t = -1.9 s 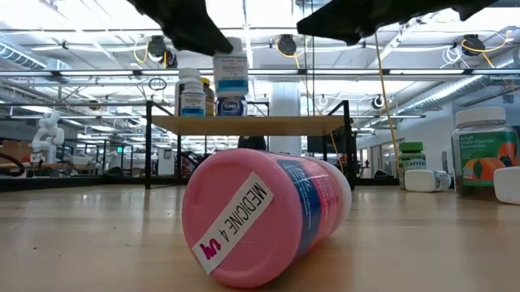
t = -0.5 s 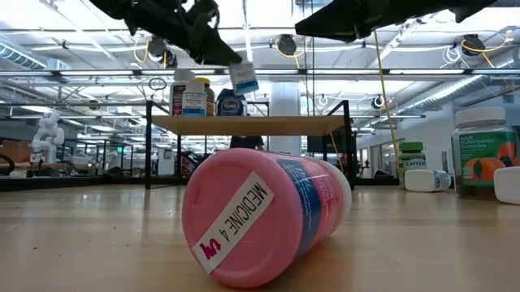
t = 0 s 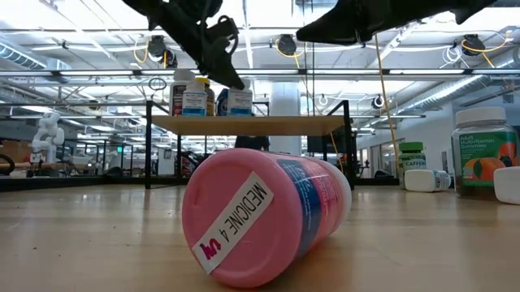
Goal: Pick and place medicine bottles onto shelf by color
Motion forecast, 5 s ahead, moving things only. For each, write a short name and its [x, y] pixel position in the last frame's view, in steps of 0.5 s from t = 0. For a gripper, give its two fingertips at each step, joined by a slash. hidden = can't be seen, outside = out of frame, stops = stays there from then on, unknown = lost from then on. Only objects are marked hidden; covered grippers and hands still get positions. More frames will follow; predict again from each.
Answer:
robot's left gripper: [240, 91]/[243, 90] [233, 95]/[237, 95] [224, 93]/[231, 97] [214, 79]/[219, 85] [203, 72]/[213, 82] [188, 80]/[204, 90] [183, 79]/[204, 87] [174, 85]/[198, 91] [159, 97]/[183, 105] [148, 89]/[174, 94] [167, 82]/[193, 80]
robot's right gripper: [297, 35]/[297, 37] [298, 37]/[298, 39] [298, 38]/[298, 40] [299, 40]/[299, 42] [299, 41]/[299, 43] [299, 41]/[299, 43] [346, 39]/[350, 37] [319, 34]/[321, 35] stops

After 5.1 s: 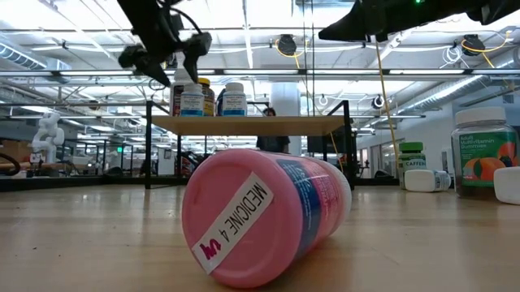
white bottle with blue label: [192, 100] [192, 100] [183, 100] stops
robot's left gripper: [172, 86]/[198, 83] [177, 101]/[203, 100] [166, 101]/[192, 103] [168, 92]/[193, 93] [157, 42]/[179, 40] [144, 30]/[165, 27] [139, 27]/[158, 22] [140, 26]/[159, 21] [146, 28]/[166, 22] [176, 32]/[193, 22] [224, 66]/[239, 39]
robot's right gripper: [319, 36]/[321, 36] [319, 35]/[321, 36] [319, 35]/[321, 36] [319, 41]/[321, 41] [287, 63]/[289, 65] [246, 63]/[246, 63] [246, 109]/[246, 109] [243, 108]/[243, 108] [254, 76]/[255, 76] [301, 59]/[301, 69] [376, 69]/[344, 97]

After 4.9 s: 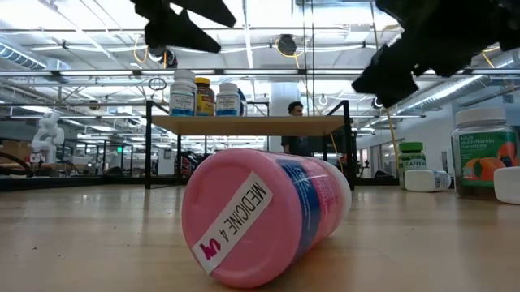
pink Pepto Bismol bottle: [266, 214] [266, 214] [255, 210] [242, 206] [231, 202] [246, 201] [286, 160] [309, 80] [323, 76] [322, 78] [312, 67]
robot's left gripper: [221, 50]/[235, 26] [199, 101]/[219, 64] [152, 122]/[166, 64] [168, 118]/[187, 66] [206, 22]/outside outside outside [285, 46]/[316, 13] [308, 37]/[328, 52] [309, 72]/[336, 78] [323, 75]/[336, 76]
robot's right gripper: [380, 60]/[356, 86] [379, 104]/[291, 132] [367, 256]/[263, 226] [319, 242]/[269, 226] [309, 253]/[269, 232] [317, 256]/[273, 234] [339, 184]/[303, 172] [339, 100]/[321, 105] [344, 90]/[328, 104] [348, 97]/[331, 109] [349, 98]/[331, 110]

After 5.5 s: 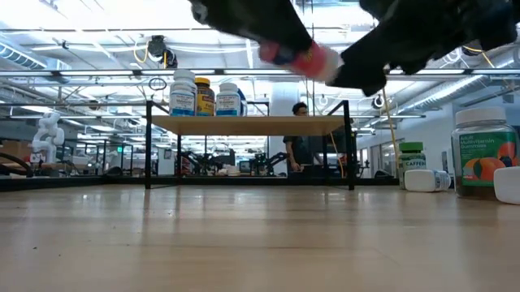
pink Pepto Bismol bottle: [301, 56] hidden hidden hidden hidden hidden hidden [324, 51] [288, 73] [264, 104] [264, 109]
robot's left gripper: [295, 46]/[310, 48] outside outside outside outside outside outside [215, 63]/[235, 63] [202, 145]/[214, 148] [207, 158]/[217, 161] [211, 159]/[218, 165]
robot's right gripper: [346, 56]/[328, 80] outside outside outside outside outside outside [321, 34]/[319, 46] [280, 56]/[284, 58] [255, 99]/[259, 102] [255, 99]/[261, 104]

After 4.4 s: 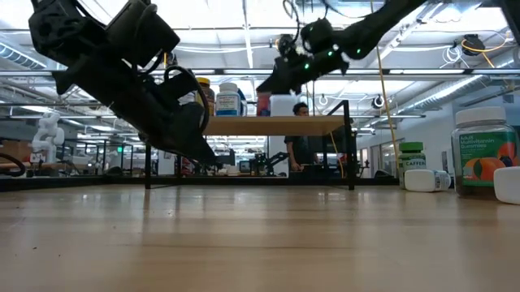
green caffeine bottle: [412, 165] [412, 165] [412, 165] [412, 165] [412, 165] [412, 165] [408, 166] [395, 170] [376, 177] [379, 175] [375, 139]
robot's left gripper: [205, 160]/[216, 162] [209, 159]/[217, 164] [203, 169]/[210, 176] [218, 154]/[224, 161] [207, 168]/[213, 174] [205, 168]/[213, 172] [205, 168]/[213, 172] [205, 168]/[213, 172] [205, 168]/[213, 172] [206, 169]/[214, 173] [209, 162]/[220, 157]
robot's right gripper: [256, 90]/[260, 93] [256, 100]/[261, 104] [264, 74]/[270, 80] [314, 82]/[317, 85] [388, 100]/[394, 99] [417, 128]/[426, 123] [397, 135]/[406, 134] [399, 155]/[409, 153] [377, 157]/[386, 157] [386, 187]/[396, 185] [377, 151]/[385, 151]

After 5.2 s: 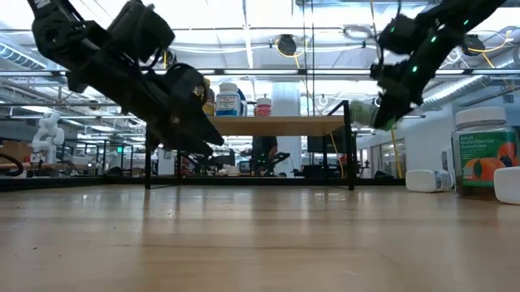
green caffeine bottle: [371, 115] [355, 59] [340, 13] [301, 44] [274, 61] [268, 56] [268, 61] [270, 67] [271, 31] hidden hidden
robot's left gripper: [213, 154]/[223, 146] [232, 109]/[239, 92] [286, 97]/[298, 83] [244, 73]/[263, 65] [246, 47]/[262, 34] [254, 62]/[269, 44] [261, 60]/[278, 36] [265, 64]/[276, 48] [264, 37]/[276, 24] outside outside
robot's right gripper: [374, 128]/[380, 128] [357, 75]/[353, 82] [341, 24]/[328, 35] [305, 75]/[299, 75] [277, 90]/[272, 87] [269, 83]/[269, 79] [270, 85]/[270, 80] [273, 88]/[271, 81] [299, 28]/[297, 36] outside outside

